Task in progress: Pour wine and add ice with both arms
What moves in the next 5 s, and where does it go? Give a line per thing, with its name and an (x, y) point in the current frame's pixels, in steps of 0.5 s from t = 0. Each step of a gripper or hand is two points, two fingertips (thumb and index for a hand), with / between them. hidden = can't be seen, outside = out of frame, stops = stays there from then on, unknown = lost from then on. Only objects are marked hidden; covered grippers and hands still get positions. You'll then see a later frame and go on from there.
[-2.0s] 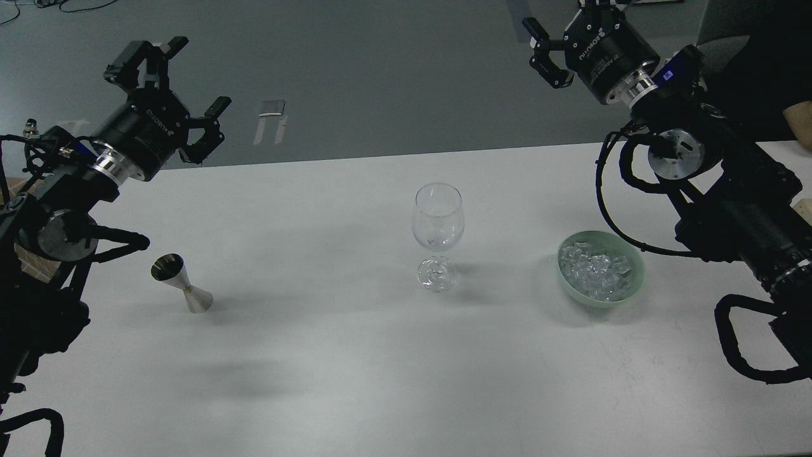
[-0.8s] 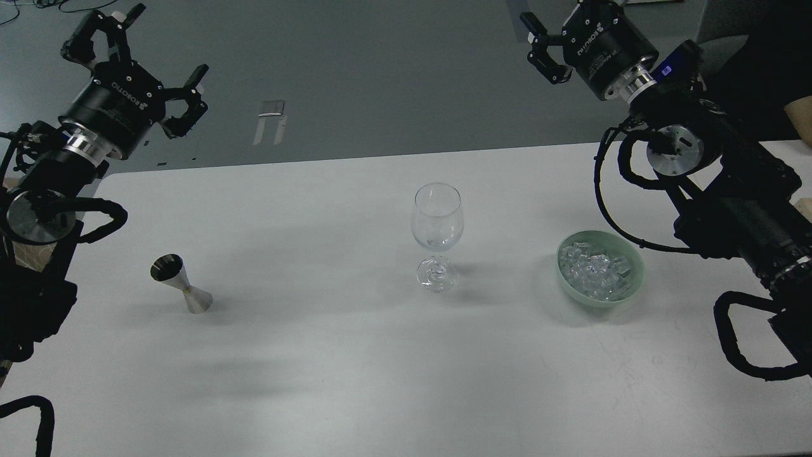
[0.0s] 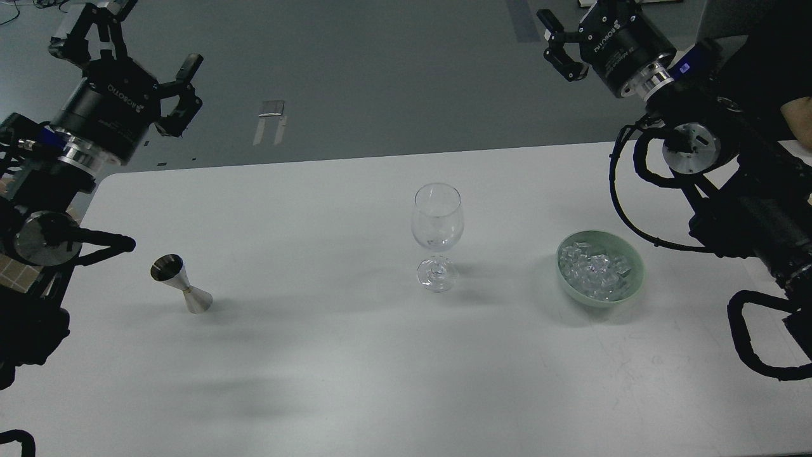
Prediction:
robot's left gripper: outside/(192, 51) (149, 18)/(203, 76) (107, 15)/(175, 74) (28, 164)/(107, 200) (58, 275)/(132, 292) (110, 306)/(175, 320) (120, 299)/(181, 312) (149, 290)/(205, 304) (153, 279)/(207, 292) (156, 275)/(209, 287) (169, 272)/(194, 278)
robot's right gripper: outside/(543, 11) outside/(546, 11) outside/(544, 16) outside/(537, 30) outside/(530, 43) outside/(531, 53) outside/(532, 56) (573, 2)/(537, 61) (580, 4)/(544, 63) stops

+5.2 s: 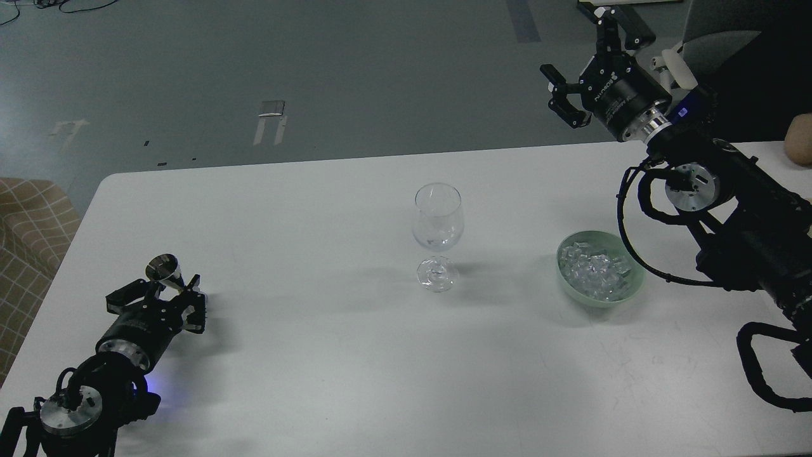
steel jigger: (176, 283) (182, 277) (187, 268) (191, 237) (211, 208) (250, 183) (283, 166) (316, 152) (340, 154) (356, 162) (370, 167)
robot's left gripper: (170, 271)/(194, 277) (183, 269)/(192, 271) (188, 263)/(191, 264) (192, 237)/(194, 238) (215, 200)/(218, 201) (260, 176)/(262, 178) (290, 156)/(292, 158) (322, 149)/(325, 151) (347, 149)/(349, 151) (366, 160)/(368, 162) (373, 154)/(375, 156)
robot's right gripper: (582, 9)/(546, 67) (582, 9)/(546, 67) (582, 11)/(546, 68) (582, 11)/(546, 68) (585, 12)/(549, 69) (594, 16)/(558, 73) (596, 19)/(559, 76) stops

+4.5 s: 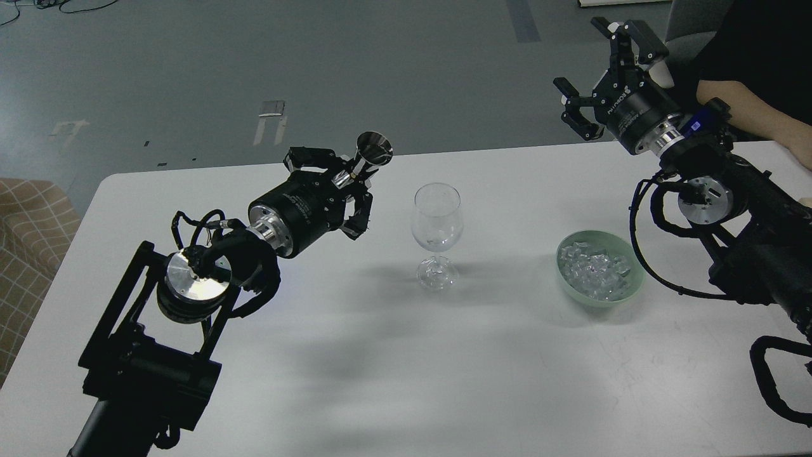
steel jigger: (358, 164) (372, 168) (384, 172) (379, 176) (382, 176) (387, 174) (383, 172) (388, 170) (394, 168) (397, 160) (404, 154)
human hand: outside outside outside outside (787, 102)/(808, 110) outside (765, 85)/(786, 97) outside outside outside outside
robot's left gripper: (367, 161)/(369, 163) (377, 156)/(378, 159) (392, 165)/(394, 168) (386, 170)/(388, 173) (389, 168)/(391, 171) (390, 167)/(391, 170) (385, 165)/(387, 168) (399, 165)/(400, 168) (395, 158)/(396, 161) (403, 151)/(404, 155) (402, 143)/(403, 146)

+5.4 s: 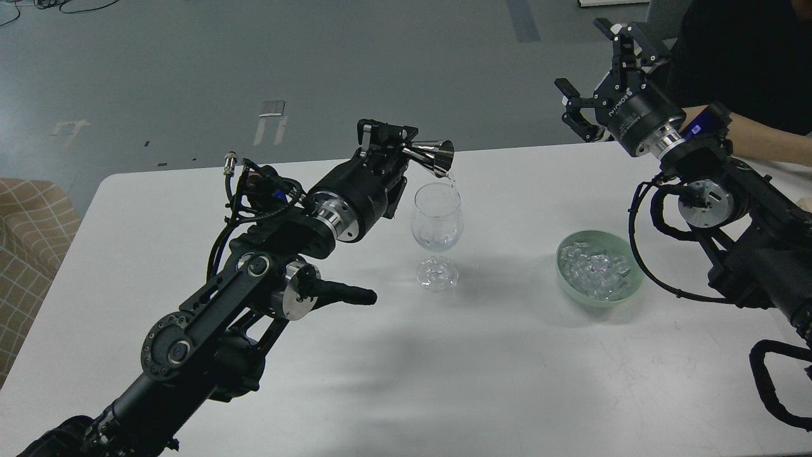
steel jigger: (414, 149) (407, 137) (397, 125) (370, 124) (247, 164) (175, 245) (184, 260) (198, 258) (195, 261) (191, 264) (188, 263)
robot's left gripper: (413, 133)/(413, 137) (410, 119)/(409, 123) (409, 101)/(409, 105) (374, 92)/(377, 97) (250, 147)/(257, 152) (176, 235)/(184, 237) (184, 249)/(195, 251) (190, 246)/(207, 249) (183, 248)/(207, 252) (172, 253)/(225, 265) (149, 271)/(204, 284)

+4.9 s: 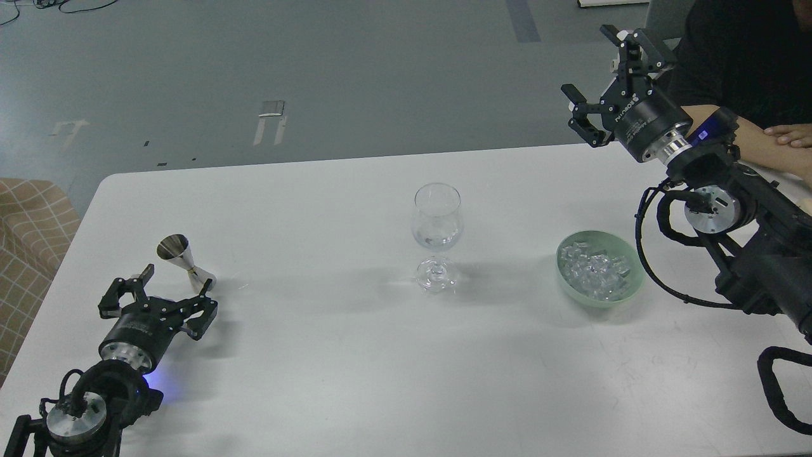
clear ice cube: (595, 261) (595, 261) (595, 261) (595, 261) (595, 261) (595, 261) (595, 261) (595, 261) (595, 261) (593, 258) (583, 187)
robot's left gripper: (153, 264)/(208, 277) (103, 312)/(161, 331) (46, 256)/(108, 284) (98, 184)/(155, 221) (70, 111)/(132, 156) (77, 87)/(138, 136) (82, 84)/(143, 135) (82, 82)/(143, 133) stops
robot's right gripper: (604, 32)/(567, 87) (624, 24)/(585, 81) (671, 102)/(678, 141) (645, 203)/(687, 194) (620, 264)/(661, 244) (592, 254)/(622, 240) (590, 264)/(617, 253) (589, 261)/(613, 252) (592, 263)/(606, 258) (596, 262)/(597, 262) (587, 189)/(589, 189)

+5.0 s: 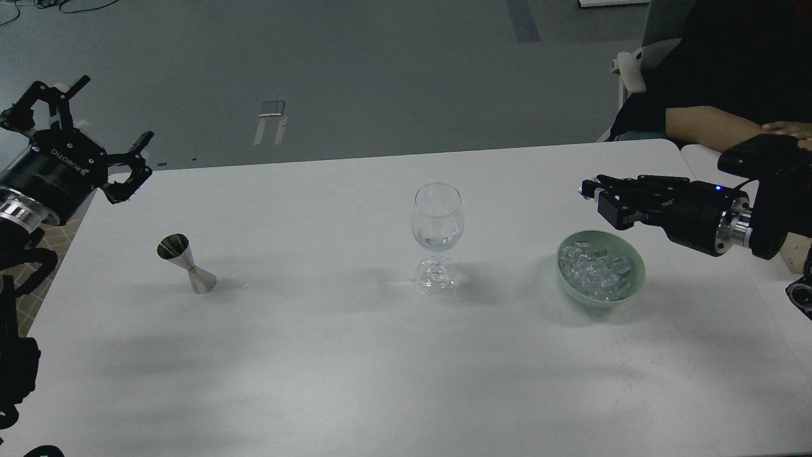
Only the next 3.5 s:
clear ice cube: (586, 189) (503, 135) (447, 173) (439, 179) (438, 233) (438, 240) stops
robot's left gripper: (82, 77)/(143, 129) (81, 76)/(143, 128) (80, 75)/(142, 127) (79, 73)/(141, 125) (79, 72)/(141, 124) (76, 68)/(138, 120) (73, 17)/(141, 73) (97, 10)/(165, 62)
robot's right gripper: (589, 194)/(591, 193) (502, 137)/(503, 136) (443, 176)/(445, 175) (430, 188)/(443, 176) (427, 188)/(450, 166) (441, 67)/(488, 49) outside outside

